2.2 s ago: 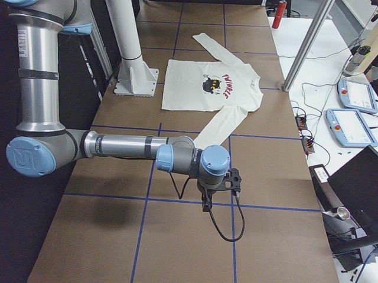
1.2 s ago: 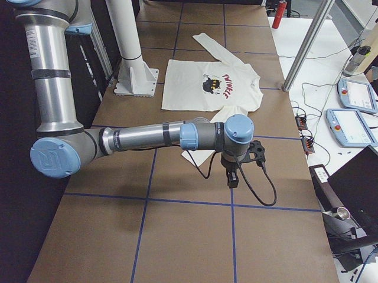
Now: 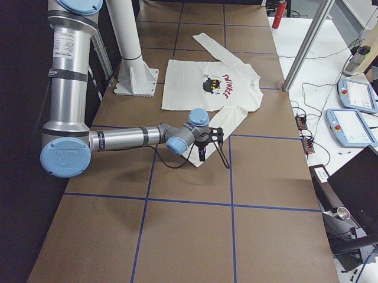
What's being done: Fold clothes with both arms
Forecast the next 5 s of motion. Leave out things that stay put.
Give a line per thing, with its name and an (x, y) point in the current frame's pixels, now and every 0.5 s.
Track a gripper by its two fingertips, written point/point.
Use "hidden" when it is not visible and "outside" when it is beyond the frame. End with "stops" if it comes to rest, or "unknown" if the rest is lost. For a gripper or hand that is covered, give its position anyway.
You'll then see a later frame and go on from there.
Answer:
robot's right gripper: (203, 144)/(203, 159) (197, 148)/(197, 163) (195, 151)/(193, 166) (193, 152)/(191, 166) (192, 154)/(191, 166) (192, 158)/(191, 163) (194, 153)/(194, 153) (208, 126)/(208, 126) (232, 90)/(232, 90) (246, 54)/(246, 55) (230, 56)/(230, 56)

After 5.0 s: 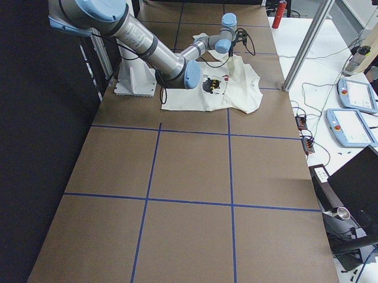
robot's left gripper: outside outside outside outside (217, 2)/(217, 7) (210, 17)/(213, 21) (202, 28)/(205, 32) (199, 31)/(203, 36) stops
robot's right gripper: (231, 55)/(231, 55) (225, 55)/(225, 56) (231, 45)/(231, 52) (231, 45)/(231, 56) (229, 62)/(228, 72) (229, 83)/(231, 94) (232, 97)/(234, 109) stops

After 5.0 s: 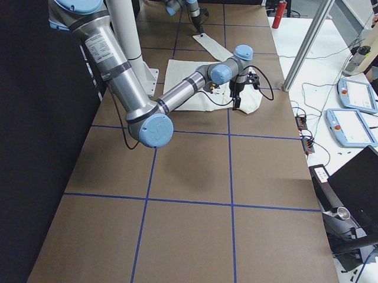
robot's left gripper: (199, 32)/(203, 36) (200, 33)/(202, 37) (200, 35)/(202, 36) (201, 36)/(201, 36) (201, 36)/(201, 36) (212, 37)/(212, 37) (231, 35)/(231, 35) (243, 35)/(243, 35) (244, 59)/(244, 59) (241, 89)/(241, 89) (236, 87)/(238, 90)
robot's right gripper: (231, 98)/(234, 110) (232, 97)/(234, 110) (232, 97)/(234, 110) (232, 97)/(234, 109) (230, 101)/(233, 114) (224, 113)/(225, 126) (216, 124)/(216, 138) (214, 127)/(215, 142) (215, 127)/(215, 142) (216, 128)/(216, 142) (218, 124)/(218, 139)

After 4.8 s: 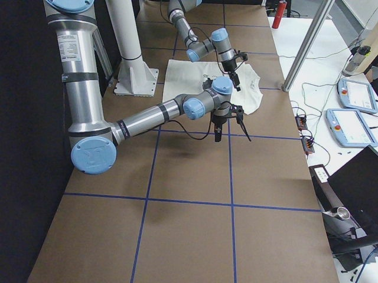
robot's left gripper: (237, 89)/(239, 92) (232, 81)/(234, 86) (225, 60)/(224, 66) (217, 41)/(214, 47) (214, 39)/(212, 46) (214, 40)/(211, 46) (214, 40)/(211, 46) (214, 39)/(211, 46) (214, 40)/(211, 46) (200, 47)/(201, 53) (180, 54)/(182, 60)
robot's right gripper: (217, 126)/(217, 141) (216, 116)/(215, 131) (204, 105)/(201, 117) (182, 100)/(179, 111) (168, 100)/(164, 110) (167, 102)/(163, 112) (166, 103)/(163, 112) (165, 107)/(165, 109) (167, 107)/(167, 107) (170, 103)/(170, 103) (171, 98)/(171, 99)

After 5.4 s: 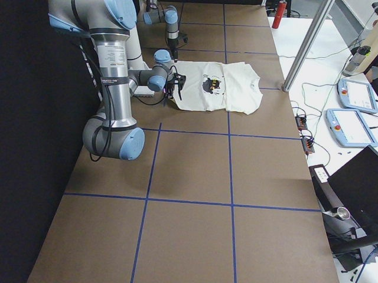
cream long-sleeve printed shirt: (213, 86) (213, 86) (213, 86) (213, 86) (213, 85) (212, 85) (208, 84) (203, 83) (208, 84) (213, 84) (215, 84)
robot's left gripper: (174, 56)/(176, 62) (172, 57)/(174, 63) (171, 59)/(172, 63) (171, 61)/(172, 62) (172, 60)/(172, 60) (169, 50)/(169, 50) (158, 44)/(158, 44) (160, 40)/(160, 40) (181, 39)/(181, 39) (203, 40)/(203, 40) (215, 43)/(215, 43)
robot's right gripper: (172, 98)/(172, 98) (173, 98)/(172, 98) (173, 98)/(173, 98) (174, 97)/(174, 98) (174, 97)/(174, 97) (168, 94)/(168, 94) (154, 93)/(154, 93) (164, 87)/(164, 87) (193, 85)/(193, 85) (213, 85)/(213, 86) (227, 92)/(227, 93)

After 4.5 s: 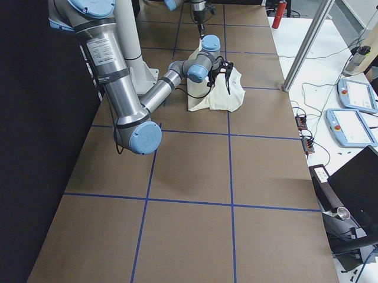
robot's left gripper: (204, 39)/(204, 39) (216, 44)/(216, 44) (227, 49)/(227, 49) (233, 52)/(233, 52) (236, 54)/(236, 55) (234, 49)/(238, 54) (230, 42)/(234, 47) (228, 40)/(232, 45) stops
robot's right gripper: (214, 86)/(214, 86) (229, 93)/(229, 93) (239, 100)/(239, 101) (242, 102)/(242, 102) (242, 99)/(241, 104) (239, 94)/(236, 106) (221, 95)/(218, 107) (210, 100)/(207, 112) (203, 101)/(201, 112) (201, 105)/(200, 108) (197, 107)/(197, 108)

